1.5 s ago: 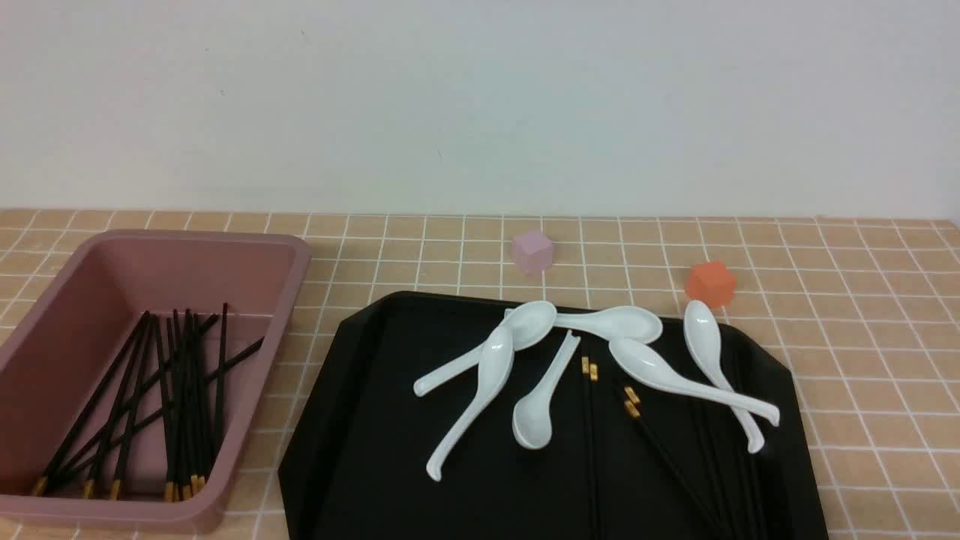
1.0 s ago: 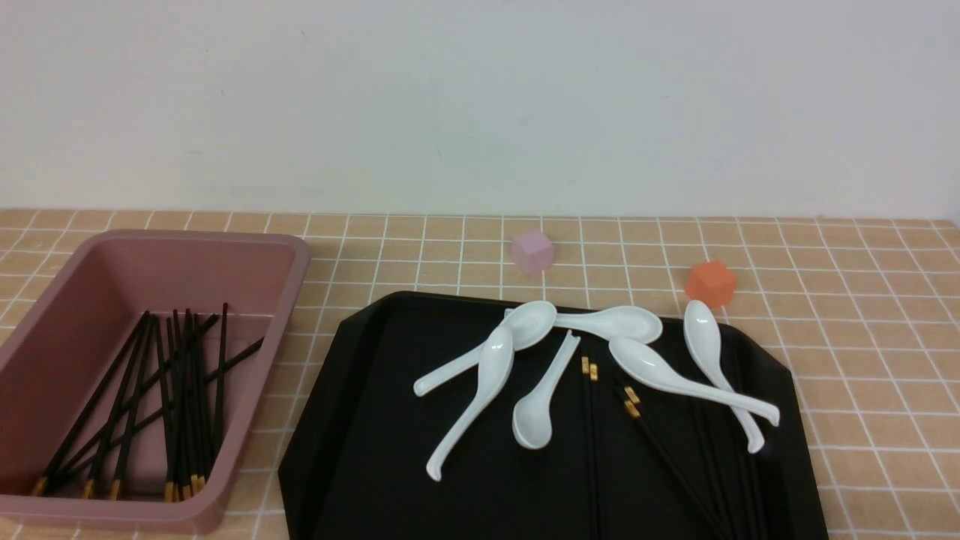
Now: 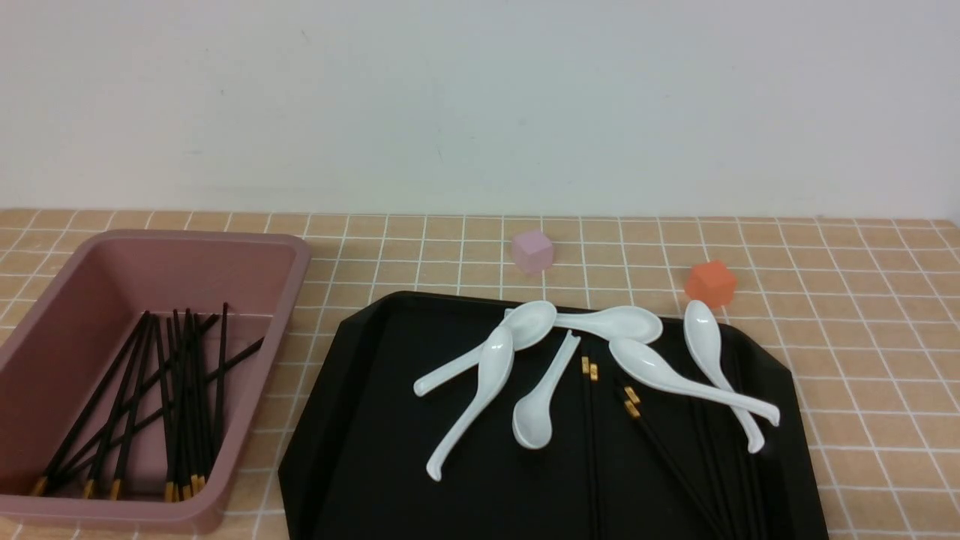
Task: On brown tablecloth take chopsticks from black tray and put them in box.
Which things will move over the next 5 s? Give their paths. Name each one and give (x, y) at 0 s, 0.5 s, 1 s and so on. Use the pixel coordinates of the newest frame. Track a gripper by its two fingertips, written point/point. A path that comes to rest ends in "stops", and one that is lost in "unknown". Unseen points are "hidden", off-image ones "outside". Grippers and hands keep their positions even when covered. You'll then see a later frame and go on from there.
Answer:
pair of black chopsticks with gold bands: (593, 447) (593, 447) (593, 447) (593, 447) (593, 447) (593, 447) (593, 447) (602, 447) (649, 440) (377, 244) (170, 265)
robot's right gripper: outside outside outside outside (604, 463)/(613, 462) (579, 441)/(618, 438) (574, 454)/(612, 453) (586, 455)/(601, 454) (644, 455)/(662, 453) (371, 202)/(390, 204) (143, 255)/(162, 257)

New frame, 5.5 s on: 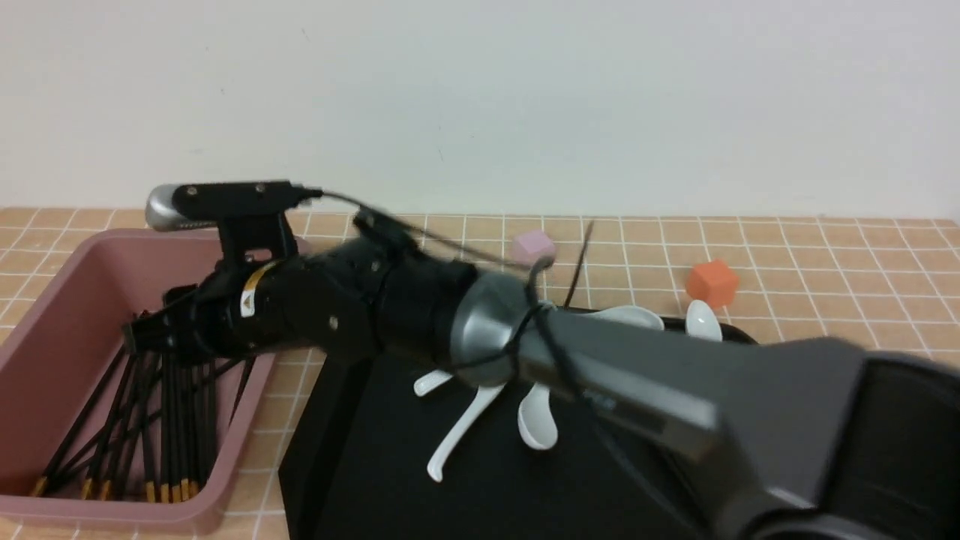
robot's right gripper: (161, 322)/(208, 315) (454, 108)/(454, 108) outside (906, 440)/(908, 438) (902, 442)/(904, 439) (898, 514)/(901, 510) outside outside outside stops

